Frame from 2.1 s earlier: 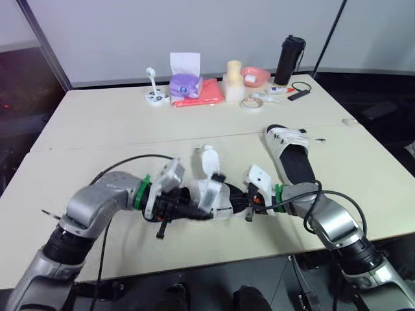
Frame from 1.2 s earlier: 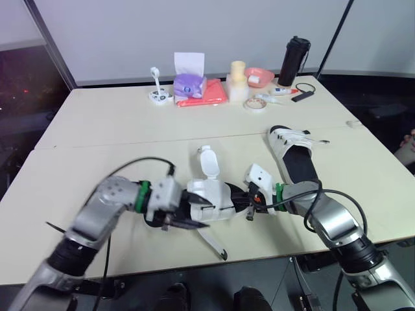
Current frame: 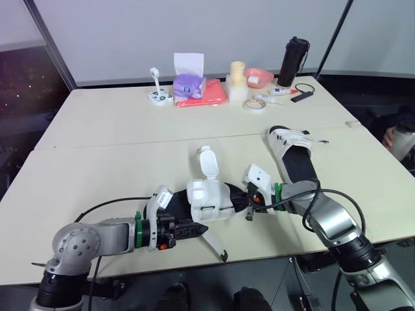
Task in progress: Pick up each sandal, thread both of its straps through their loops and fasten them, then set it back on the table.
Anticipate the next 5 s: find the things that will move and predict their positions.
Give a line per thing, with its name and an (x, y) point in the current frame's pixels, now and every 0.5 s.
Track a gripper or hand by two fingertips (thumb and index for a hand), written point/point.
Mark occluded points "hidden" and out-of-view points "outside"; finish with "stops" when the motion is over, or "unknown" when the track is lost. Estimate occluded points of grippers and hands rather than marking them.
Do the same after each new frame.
left gripper: (208, 228)/(203, 227) (211, 233)/(207, 232) (214, 237)/(211, 237) (213, 232)/(210, 232) (205, 193)/(203, 195) (203, 175)/(200, 176) (205, 179)/(202, 180) (204, 178)/(201, 179) (204, 177)/(201, 178) (206, 180)/(204, 181) (207, 181)/(205, 182)
hand on the left: (390, 130)/(390, 143) outside outside outside (399, 102)/(398, 111) (405, 100)/(405, 110) outside outside outside (412, 91)/(410, 107) (409, 96)/(407, 112)

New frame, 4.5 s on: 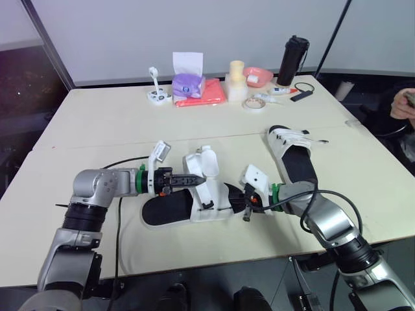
left gripper: (206, 180)/(204, 181) (207, 181)/(205, 182) (208, 181)/(206, 182) (209, 185)/(207, 185) (211, 190)/(209, 190) (212, 202)/(210, 199) (211, 218)/(210, 215) (195, 231)/(192, 219) (194, 241)/(188, 221) (203, 239)/(197, 223) (207, 234)/(204, 226)
hand on the left: (412, 91)/(410, 107) (409, 96)/(407, 112) (406, 100)/(405, 117) (406, 103)/(405, 119) (409, 104)/(406, 120) (411, 105)/(407, 120) (409, 103)/(404, 117) (405, 98)/(399, 116) (409, 99)/(404, 119) (412, 104)/(409, 120) (412, 107)/(410, 120)

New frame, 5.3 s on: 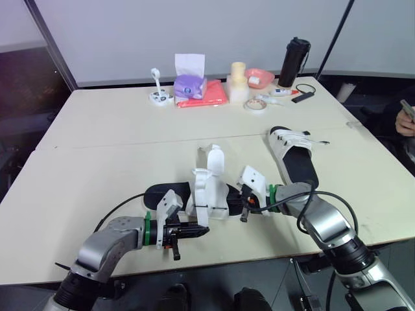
white and black sandal: (196, 198) (195, 198) (196, 197) (198, 193) (198, 194) (198, 194) (196, 197) (193, 201) (191, 205) stops
left gripper: (209, 230)/(208, 227) (201, 247)/(200, 244) (206, 193)/(205, 191) (210, 162)/(207, 164) (188, 170)/(183, 174) (196, 202)/(187, 193) (193, 199)/(186, 191) (187, 186)/(181, 183) (181, 173)/(177, 174) (188, 171)/(185, 172) (197, 164)/(195, 164)

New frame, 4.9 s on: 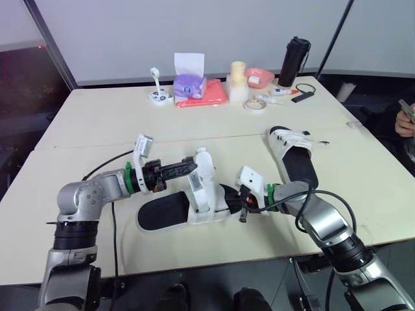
left gripper: (197, 166)/(195, 166) (198, 158)/(196, 158) (195, 154)/(193, 155) (192, 161)/(189, 162) (196, 168)/(193, 169) (197, 176)/(193, 173) (192, 183)/(184, 174) (189, 170)/(181, 165) (206, 151)/(200, 154) (227, 152)/(222, 155) (222, 133)/(218, 137)

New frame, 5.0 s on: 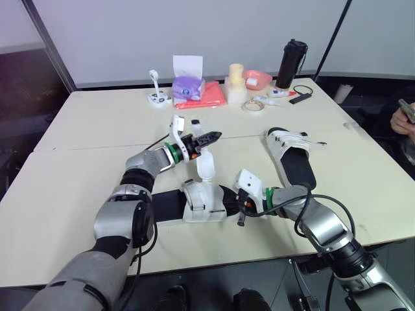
left gripper: (222, 133)/(218, 137) (216, 128)/(213, 130) (228, 173)/(226, 172) (231, 204)/(232, 192) (229, 226)/(233, 199) (226, 240)/(230, 206) (223, 241)/(220, 213) (220, 243)/(210, 221) (220, 243)/(211, 229) (223, 241)/(220, 237) (223, 219)/(221, 218)

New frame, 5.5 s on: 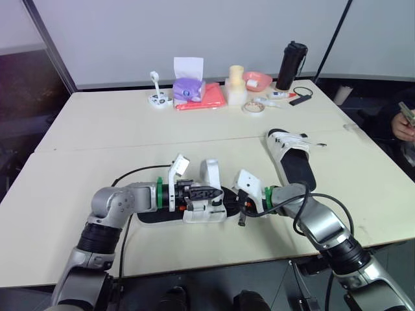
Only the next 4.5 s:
left gripper: (223, 192)/(220, 192) (223, 198)/(220, 198) (224, 203)/(222, 201) (226, 206)/(224, 204) (228, 208)/(227, 206) (230, 207)/(229, 205) (228, 207)/(226, 204) (228, 211)/(226, 208) (228, 212)/(219, 198) (225, 198)/(217, 189)
hand on the left: (411, 111)/(408, 124) (410, 112)/(405, 125) (400, 108)/(400, 124) (399, 107)/(385, 117) (394, 110)/(378, 119) (399, 113)/(381, 122) (400, 111)/(383, 125) (397, 113)/(383, 125) (397, 113)/(381, 124) (394, 113)/(379, 124)
hand on the right: outside outside (410, 119)/(404, 129) (406, 130)/(395, 128) (403, 132)/(392, 131) (405, 135)/(394, 133) (407, 137)/(397, 135) (412, 132)/(391, 133) (412, 128)/(393, 133) (410, 129)/(392, 133)

